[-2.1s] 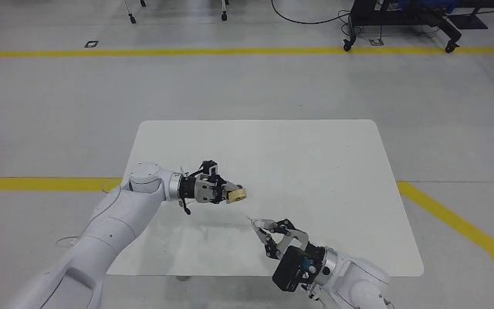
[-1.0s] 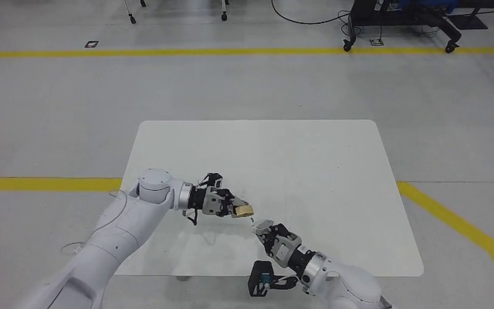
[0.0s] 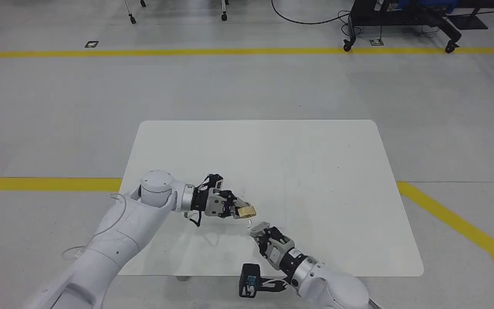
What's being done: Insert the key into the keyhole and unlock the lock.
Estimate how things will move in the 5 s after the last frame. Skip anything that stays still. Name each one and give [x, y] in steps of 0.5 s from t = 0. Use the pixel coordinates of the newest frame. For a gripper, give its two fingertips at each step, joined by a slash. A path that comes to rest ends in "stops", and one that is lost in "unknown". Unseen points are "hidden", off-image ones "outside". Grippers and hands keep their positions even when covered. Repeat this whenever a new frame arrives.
brass padlock: [245, 210] [246, 213] [246, 214] [246, 215] [245, 214] [243, 207] [242, 187] [245, 193] [247, 199] [248, 202] [241, 189]
small silver key: [251, 224] [252, 224] [251, 224] [251, 224] [250, 222] [250, 215] [248, 197] [249, 204] [251, 211] [251, 214] [247, 201]
robot's left gripper: [250, 208]/[250, 208] [250, 211]/[250, 211] [250, 212]/[250, 211] [250, 213]/[251, 212] [251, 214]/[251, 214] [249, 209]/[249, 208] [244, 178]/[244, 178] [250, 190]/[250, 190] [251, 196]/[251, 196] [252, 198]/[252, 198] [241, 180]/[241, 180]
robot's right gripper: [250, 226]/[250, 226] [251, 226]/[251, 226] [250, 227]/[250, 227] [250, 226]/[250, 226] [249, 224]/[250, 224] [247, 236]/[253, 213] [257, 227]/[257, 227] [252, 224]/[252, 224] [252, 223]/[252, 222] [249, 219]/[249, 218] [253, 223]/[272, 191]

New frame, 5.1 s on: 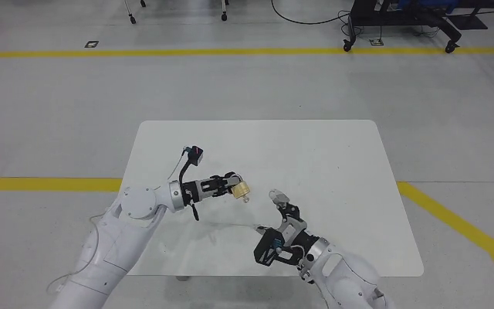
brass padlock: [239, 187] [242, 177] [242, 178] [243, 179] [244, 179] [245, 180] [247, 180] [248, 180] [250, 183] [252, 191] [254, 200]
small silver key: [245, 199] [249, 187] [250, 188] [251, 189] [252, 190] [253, 191] [254, 191] [257, 189] [258, 192] [258, 202] [258, 211]
robot's left gripper: [241, 180]/[241, 180] [242, 169]/[242, 169] [243, 170]/[243, 170] [244, 171]/[244, 171] [245, 171]/[245, 171] [245, 171]/[245, 171] [247, 173]/[247, 173] [248, 173]/[248, 173] [246, 172]/[246, 172] [248, 175]/[248, 175] [247, 192]/[247, 192]
robot's right gripper: [252, 228]/[276, 189] [245, 223]/[269, 186] [245, 205]/[257, 187] [248, 198]/[255, 188] [252, 192]/[252, 192] [247, 199]/[256, 186] [253, 190]/[253, 189] [254, 189]/[254, 188] [256, 188]/[256, 188] [264, 183]/[265, 183] [279, 192]/[312, 163]

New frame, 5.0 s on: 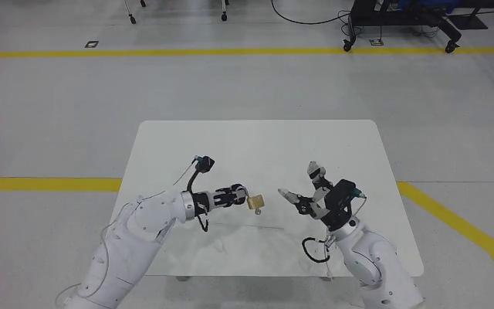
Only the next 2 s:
brass padlock: [254, 200] [245, 206] stops
small silver key: [258, 211] [247, 217] [242, 214] stops
robot's left gripper: [247, 192]/[247, 192] [243, 199]/[244, 199] [210, 176]/[236, 176] [120, 151]/[165, 150] [85, 165]/[129, 154]
robot's right gripper: [279, 192]/[312, 163] [287, 193]/[323, 163] [287, 193]/[323, 163] [287, 193]/[323, 163] [374, 152]/[404, 151]

